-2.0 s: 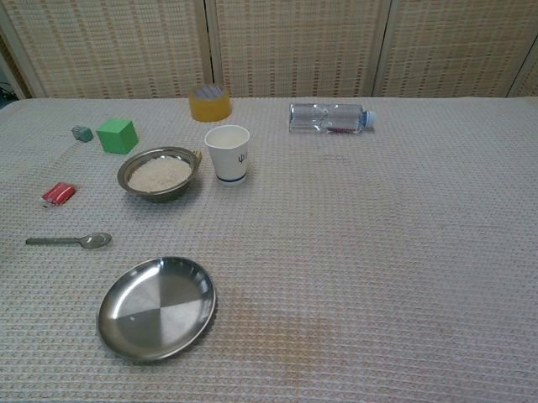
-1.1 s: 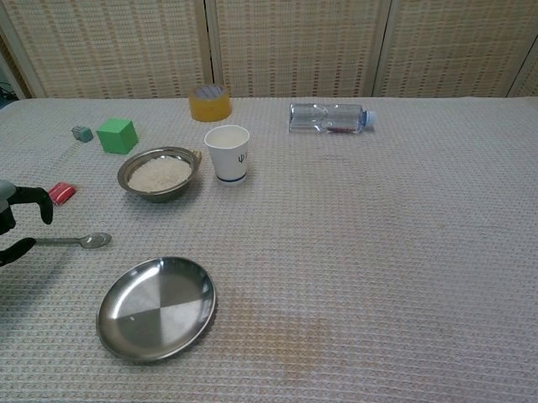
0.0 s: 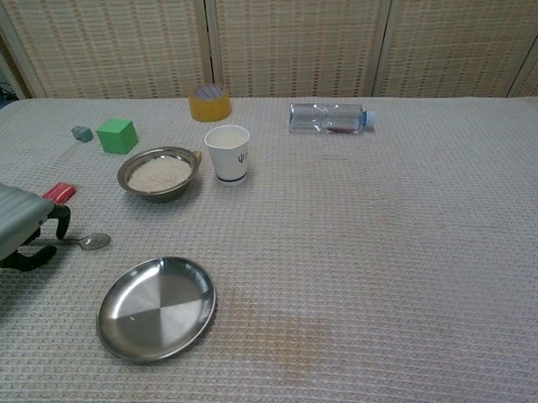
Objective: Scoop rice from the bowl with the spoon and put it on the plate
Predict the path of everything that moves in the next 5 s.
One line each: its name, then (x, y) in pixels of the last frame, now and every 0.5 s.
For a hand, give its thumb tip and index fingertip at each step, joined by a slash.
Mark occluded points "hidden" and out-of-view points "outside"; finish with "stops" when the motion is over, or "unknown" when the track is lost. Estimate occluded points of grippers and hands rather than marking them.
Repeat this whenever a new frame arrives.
metal spoon: (70, 242) (66, 243) (57, 236) (57, 208) (81, 171) (105, 146) (120, 141) (128, 149) (133, 154) (140, 160) (140, 164)
left robot hand: (55, 249)/(61, 237) (53, 247)/(57, 237) (45, 239)/(48, 229) (41, 208)/(45, 199) (61, 167)/(67, 160) (88, 141)/(95, 134) (105, 134)/(114, 128) (115, 142)/(123, 135) (120, 148)/(129, 141) (126, 154)/(134, 147) (125, 157)/(134, 150)

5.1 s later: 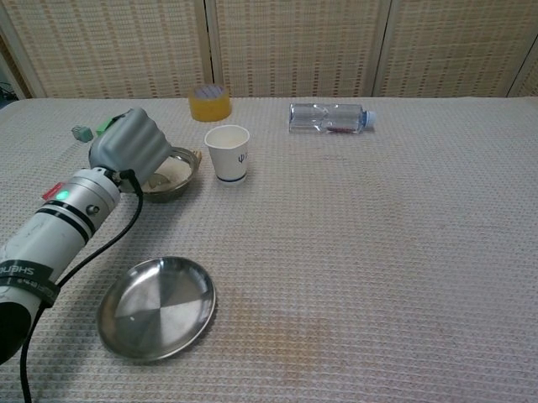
metal spoon: (140, 165) (135, 164) (131, 165) (128, 145) (151, 129) (173, 122) (187, 122) (205, 123) (216, 116) (216, 114) (210, 116)
left robot hand: (125, 158)/(134, 151) (118, 159)/(127, 151) (111, 163)/(121, 153) (107, 145)/(114, 135) (131, 129)/(138, 121) (154, 122)/(161, 114) (169, 121)/(175, 112) (188, 118)/(196, 110) (203, 109)/(211, 102) (204, 106)/(213, 99) (198, 107)/(207, 101)

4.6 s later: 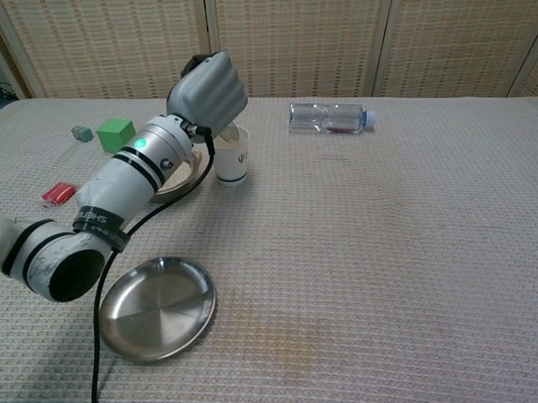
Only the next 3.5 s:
metal spoon: (216, 115) (208, 116) (200, 113) (189, 102) (144, 167) (105, 254) (129, 298) (142, 306)
left robot hand: (204, 107)/(213, 100) (196, 108)/(205, 101) (187, 105)/(196, 98) (173, 95)/(182, 87) (122, 164)/(131, 154) (87, 250)/(95, 240) (113, 293)/(121, 283) (123, 297)/(160, 264)

